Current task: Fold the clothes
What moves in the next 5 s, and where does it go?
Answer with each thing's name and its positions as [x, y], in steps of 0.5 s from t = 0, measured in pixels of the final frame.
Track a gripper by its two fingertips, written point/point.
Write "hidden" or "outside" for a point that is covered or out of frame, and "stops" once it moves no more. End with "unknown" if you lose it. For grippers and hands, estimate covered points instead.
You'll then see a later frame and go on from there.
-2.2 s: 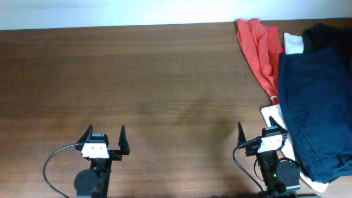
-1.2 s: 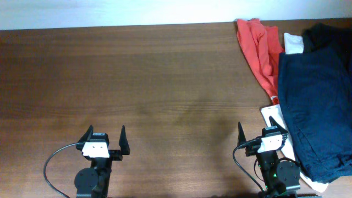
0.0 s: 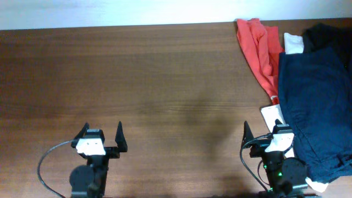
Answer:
navy blue shorts: [318, 113] [318, 113] [318, 113] [306, 102] [280, 91] [248, 84] [242, 85] [242, 85] [242, 85] [216, 85] [173, 84]
robot's left gripper: [89, 124]/[119, 123] [100, 93]/[129, 93] [102, 88]/[130, 89] [101, 84]/[130, 85] [106, 87]/[133, 87] [129, 90]/[153, 93] [177, 120]/[199, 123] [213, 129]/[231, 129] [213, 134]/[230, 130] [221, 132]/[223, 132] [102, 87]/[110, 83]
robot's right gripper: [246, 122]/[275, 120] [250, 99]/[282, 98] [273, 66]/[296, 70] [280, 61]/[280, 61] [185, 45]/[185, 45] [226, 67]/[256, 65] [269, 89]/[300, 94] [268, 90]/[299, 95] [268, 90]/[299, 96] stops

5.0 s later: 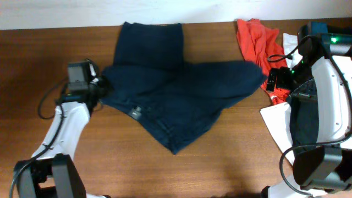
navy blue shorts: [173, 84] [168, 84] [162, 87] [139, 99] [138, 99] [136, 99] [137, 98] [157, 98] [184, 98] [184, 91] [177, 92]
robot's left gripper: [102, 87]/[110, 83] [147, 137]/[168, 125] [161, 151]/[161, 151] [106, 146]/[106, 146] [105, 150]/[107, 148] [114, 168]/[125, 143] [117, 169]/[123, 156] [126, 136]/[126, 136] [134, 142]/[134, 142] [126, 102]/[126, 102] [124, 105]/[124, 105]
robot's right gripper: [269, 91]/[299, 99] [265, 90]/[295, 97] [266, 93]/[295, 100] [217, 126]/[240, 131] [215, 131]/[215, 131] [220, 125]/[220, 125] [224, 124]/[224, 124] [241, 117]/[241, 117] [278, 123]/[278, 123] [251, 47]/[251, 47] [226, 45]/[226, 45]

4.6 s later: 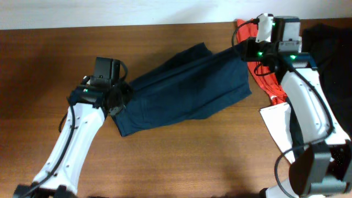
navy blue shorts: [183, 90] [176, 92] [171, 91] [169, 91] [161, 103] [142, 105] [141, 111] [155, 110] [171, 108] [180, 112] [186, 120]
robot's left gripper: [126, 96]/[126, 96] [123, 107]/[123, 107] [98, 109]/[109, 90] [112, 130]/[127, 112] [108, 125]/[108, 125] [94, 100]/[94, 100] [96, 109]/[96, 109] [114, 102]/[114, 102] [172, 94]/[172, 94] [141, 42]/[156, 35] [147, 92]/[153, 90]
robot's right gripper: [245, 43]/[245, 43] [224, 47]/[224, 47] [226, 65]/[231, 65] [226, 95]/[233, 94] [221, 77]/[221, 77] [152, 125]/[152, 125] [147, 134]/[147, 134] [206, 123]/[206, 123] [206, 123]/[206, 123] [228, 88]/[229, 88] [192, 121]/[192, 121]

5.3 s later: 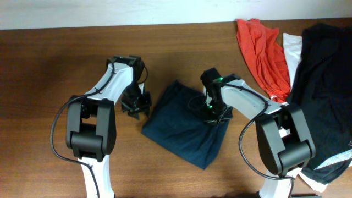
navy blue shorts: [189, 124] [188, 122] [141, 108] [93, 94] [65, 91] [53, 97] [41, 103] [37, 101] stops
robot's left gripper: [141, 119]/[148, 118] [157, 101]/[178, 101] [176, 108]/[176, 108] [57, 81]/[57, 81] [19, 82]/[26, 81] [104, 69]/[117, 66] [75, 110]/[89, 104] [82, 91]/[100, 85] [115, 95]/[134, 94] [94, 115]/[122, 116] [82, 130]/[117, 127]
robot's right gripper: [211, 124]/[211, 124] [217, 122]/[217, 122] [220, 124]/[220, 124] [243, 87]/[243, 87] [243, 89]/[244, 89] [243, 90]/[244, 90] [244, 91]/[245, 91] [248, 95]/[250, 95] [267, 106]/[269, 107] [261, 140]/[275, 139] [252, 141]/[283, 138]

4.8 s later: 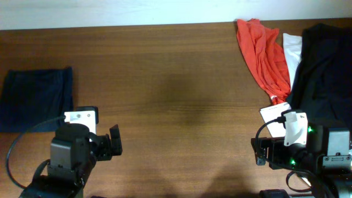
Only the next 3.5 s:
robot's left gripper: [82, 130]/[117, 127] [81, 130]/[116, 128] [81, 130]/[117, 128] [81, 130]/[117, 128] [81, 130]/[117, 128] [79, 125]/[113, 122] [94, 126]/[124, 126] [94, 126]/[124, 126]
robot's right gripper: [252, 141]/[283, 138] [253, 119]/[285, 112] [243, 121]/[275, 113] [241, 124]/[270, 116] stops

